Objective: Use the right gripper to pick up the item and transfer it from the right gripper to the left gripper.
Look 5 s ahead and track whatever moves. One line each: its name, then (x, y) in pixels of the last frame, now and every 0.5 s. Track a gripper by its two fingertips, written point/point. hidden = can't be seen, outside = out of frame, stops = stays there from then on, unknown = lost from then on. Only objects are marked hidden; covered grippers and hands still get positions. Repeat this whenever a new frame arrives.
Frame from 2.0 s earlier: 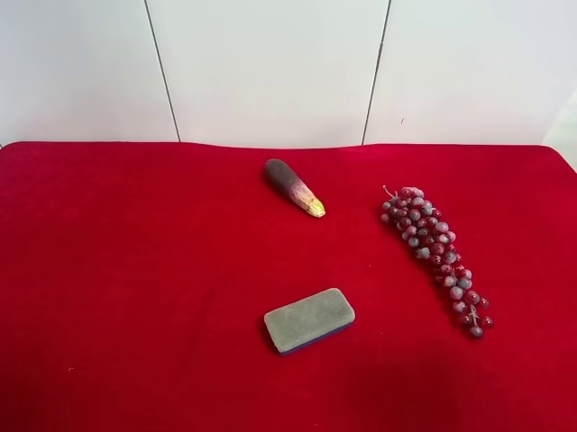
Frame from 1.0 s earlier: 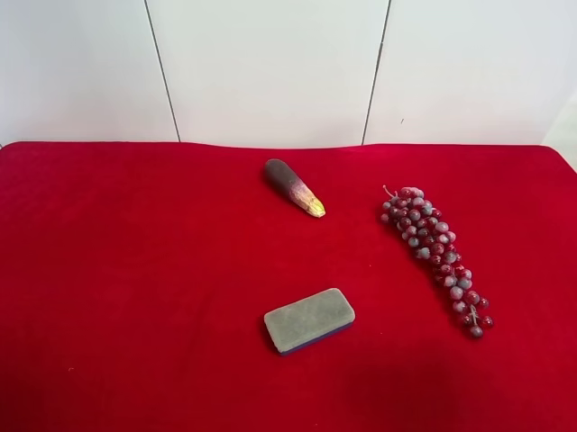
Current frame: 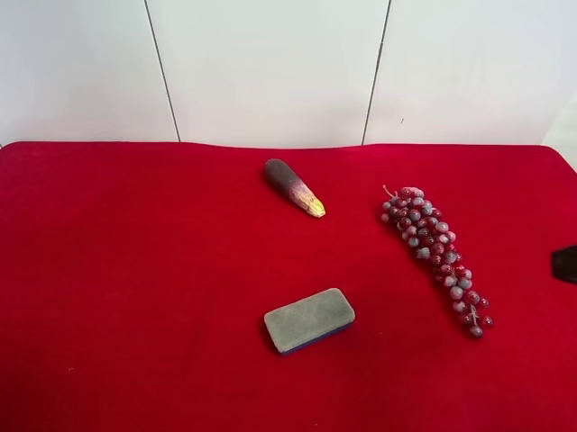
bunch of red grapes: (435, 250) (435, 250) (435, 250) (435, 250) (435, 250) (435, 250) (435, 250) (435, 250) (435, 250) (438, 249) (433, 233)
right gripper: (553, 268)/(575, 288) (496, 268)/(575, 284) (472, 276)/(561, 290) (458, 285)/(542, 298) (451, 291)/(528, 302) (443, 296)/(513, 307) (439, 295)/(508, 305) (437, 294)/(502, 303) (440, 297)/(492, 304) (450, 299)/(478, 303) (442, 266)/(457, 269)

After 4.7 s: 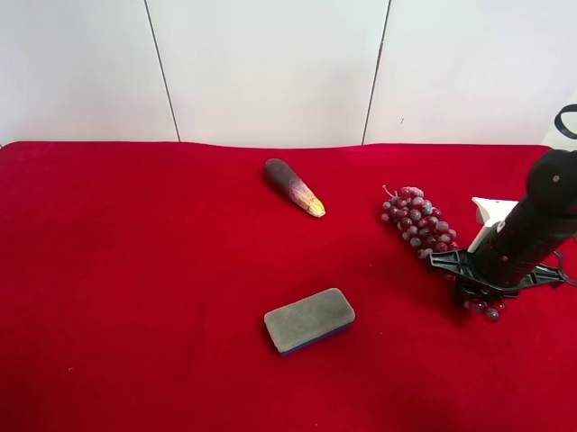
bunch of red grapes: (440, 247) (429, 225) (417, 203) (405, 156) (376, 117) (310, 132) (240, 133) (208, 129) (209, 134) (213, 133) (212, 131)
right gripper: (455, 300)/(472, 301) (434, 248)/(449, 250) (412, 196)/(426, 199) (388, 127)/(402, 130) (352, 65)/(366, 68) (284, 64)/(297, 65) (200, 67)/(211, 65) (159, 56)/(170, 53) stops

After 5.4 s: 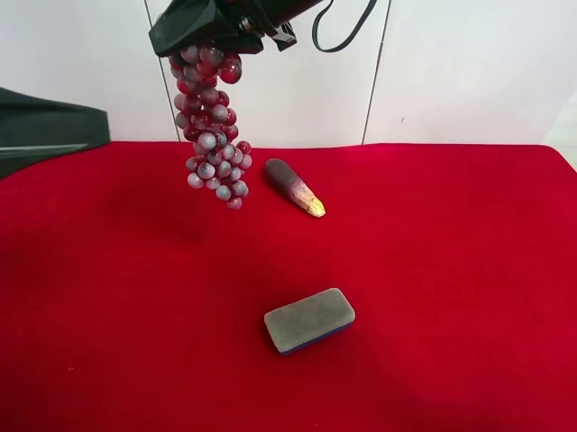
bunch of red grapes: (211, 121) (205, 121) (199, 120) (204, 118) (209, 119) (217, 125) (227, 126) (225, 126) (225, 122) (225, 126) (225, 131)
right gripper: (155, 49)/(166, 45) (150, 41)/(161, 38) (145, 34)/(157, 31) (146, 33)/(158, 30) (150, 33)/(162, 31) (162, 38)/(173, 37) (163, 38)/(175, 37) (163, 38)/(176, 38) (157, 33)/(214, 53) (161, 45)/(233, 69) (174, 72)/(249, 87)
left gripper: (108, 128)/(70, 115) (135, 146)/(96, 128) (162, 165)/(122, 141) (207, 152)/(163, 120) (245, 144)/(196, 105) (251, 146)/(208, 112) (237, 134)/(224, 124) (236, 134)/(224, 124) (235, 130)/(223, 121) (233, 135)/(221, 126) (230, 139)/(219, 130)

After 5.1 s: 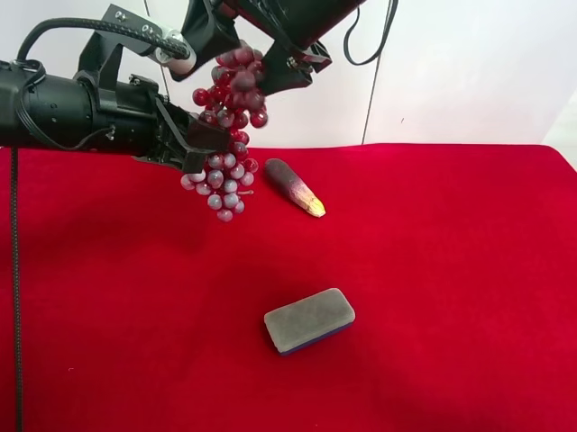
bunch of red grapes: (225, 132) (230, 135) (235, 137) (219, 136) (197, 135) (188, 134) (180, 133) (170, 132) (177, 132) (179, 139) (179, 157)
right gripper: (176, 77)/(252, 90) (242, 65)/(314, 68) (307, 54)/(377, 46) outside outside outside outside outside outside outside outside
left gripper: (230, 139)/(218, 131) (230, 140)/(218, 131) (230, 140)/(218, 131) (214, 139)/(203, 130) (195, 144)/(188, 131) (187, 149)/(182, 133) (182, 150)/(176, 133) (176, 151)/(168, 133) (181, 149)/(173, 133) (182, 156)/(175, 140) (176, 164)/(168, 150)

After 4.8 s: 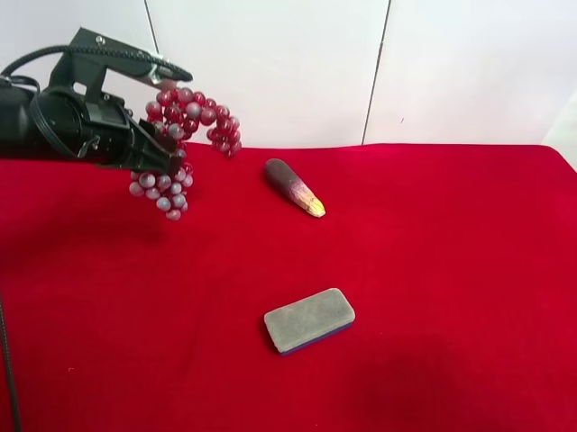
bunch of red grapes: (179, 147) (163, 174) (103, 213) (108, 223) (113, 233) (115, 235) (118, 237) stops
left gripper: (181, 164)/(174, 148) (160, 170)/(151, 159) (113, 196)/(103, 189) (119, 207)/(107, 202) (125, 218)/(112, 215) (129, 217)/(98, 211) (133, 215)/(83, 207) (137, 214)/(69, 203) (84, 174)/(5, 163) outside outside

